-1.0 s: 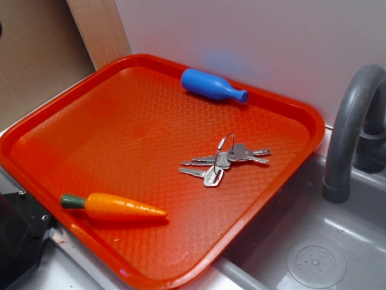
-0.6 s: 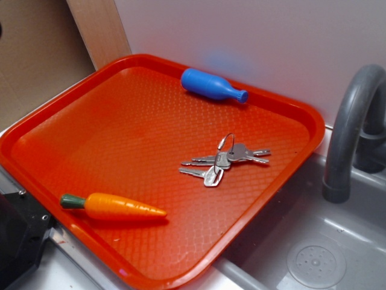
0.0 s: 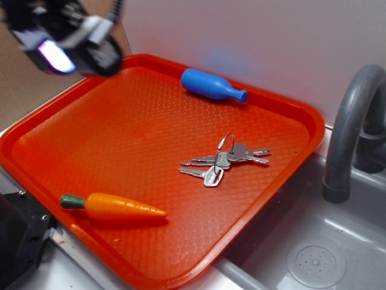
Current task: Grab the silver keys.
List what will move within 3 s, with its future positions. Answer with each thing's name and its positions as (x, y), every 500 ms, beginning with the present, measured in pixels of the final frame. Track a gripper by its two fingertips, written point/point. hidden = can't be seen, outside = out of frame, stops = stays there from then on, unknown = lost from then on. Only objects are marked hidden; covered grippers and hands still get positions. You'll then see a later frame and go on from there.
silver keys: (222, 161) (222, 161) (222, 161) (222, 161) (207, 137) (170, 77) (133, 17)
robot's right gripper: (77, 74)/(110, 75) (179, 112)/(224, 122) (210, 125)/(256, 140) (212, 144)/(254, 161) (226, 168)/(244, 178) (207, 110)/(219, 114) outside

